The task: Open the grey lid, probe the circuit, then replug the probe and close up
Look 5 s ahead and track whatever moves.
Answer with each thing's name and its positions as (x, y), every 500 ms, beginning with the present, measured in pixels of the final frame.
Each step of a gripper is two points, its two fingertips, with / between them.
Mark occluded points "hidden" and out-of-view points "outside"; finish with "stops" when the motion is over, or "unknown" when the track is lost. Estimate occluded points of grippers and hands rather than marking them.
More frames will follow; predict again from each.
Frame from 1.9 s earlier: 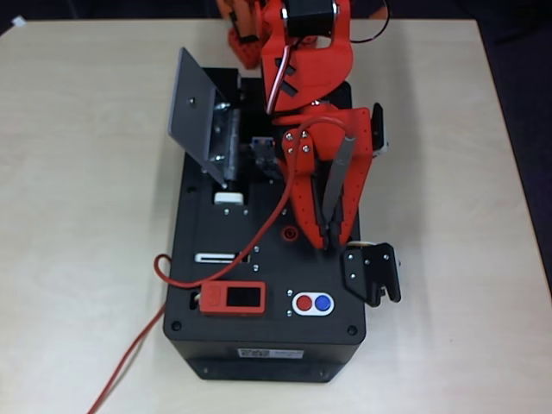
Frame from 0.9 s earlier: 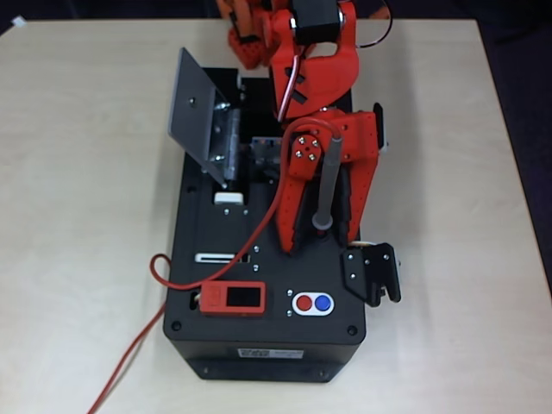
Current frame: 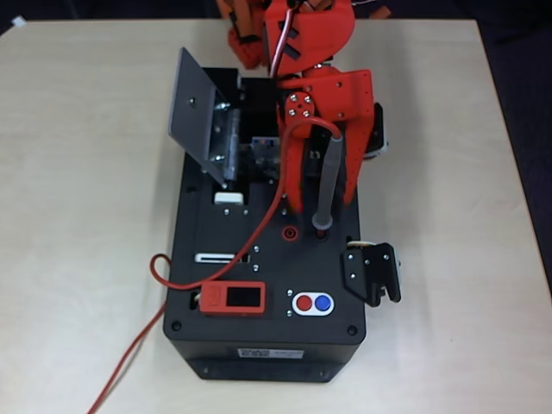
grey hinged lid: (198, 119) (198, 119) (198, 119) (198, 119) (198, 119) (206, 116) (221, 114) (259, 133) (281, 146) stops
red robot gripper: (299, 213)/(345, 204) (299, 181)/(314, 180) (225, 110)/(241, 113) (111, 85)/(126, 91) (65, 97)/(78, 103) (110, 130)/(122, 132) (155, 144)/(166, 145) (209, 142)/(221, 143) (246, 135)/(258, 135) (278, 122)/(292, 121) (297, 110)/(312, 109)

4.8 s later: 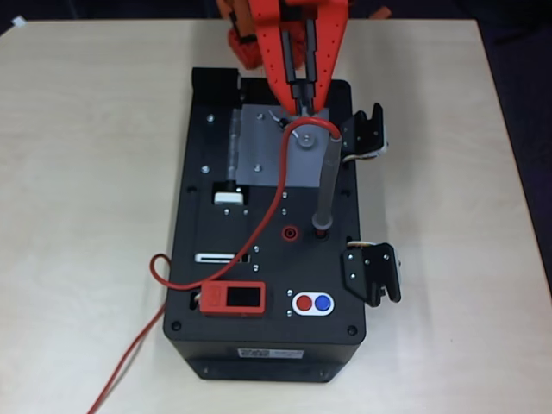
red robot gripper: (297, 114)/(312, 113) (298, 105)/(312, 104) (302, 78)/(315, 72) (305, 59)/(317, 50) outside outside outside outside outside outside outside

